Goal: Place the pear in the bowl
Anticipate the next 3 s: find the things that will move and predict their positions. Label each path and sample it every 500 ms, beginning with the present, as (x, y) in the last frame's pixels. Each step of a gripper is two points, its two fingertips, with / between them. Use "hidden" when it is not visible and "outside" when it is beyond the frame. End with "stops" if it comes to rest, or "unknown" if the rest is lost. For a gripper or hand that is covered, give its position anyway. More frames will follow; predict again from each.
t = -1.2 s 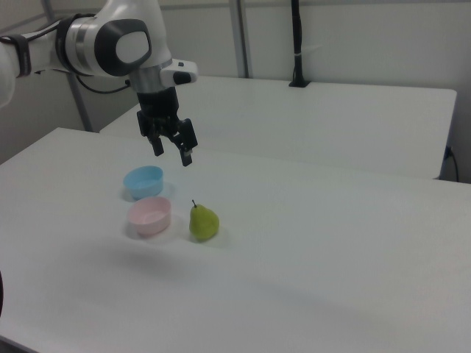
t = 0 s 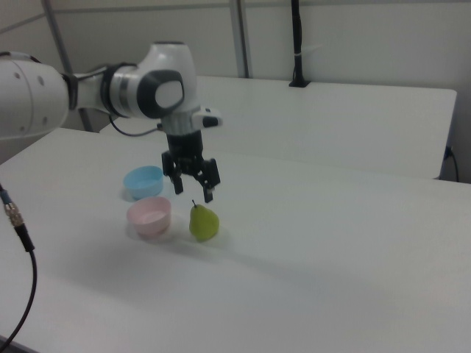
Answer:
green pear: (204, 223) (204, 223) (195, 217) (175, 205) (155, 194) (147, 195) (150, 210)
gripper: (209, 201)/(182, 194) (211, 224)/(185, 218) (212, 228)/(193, 225) (217, 205)/(199, 202) (172, 185)/(153, 182) (153, 205)/(134, 204) (158, 200)/(132, 198)

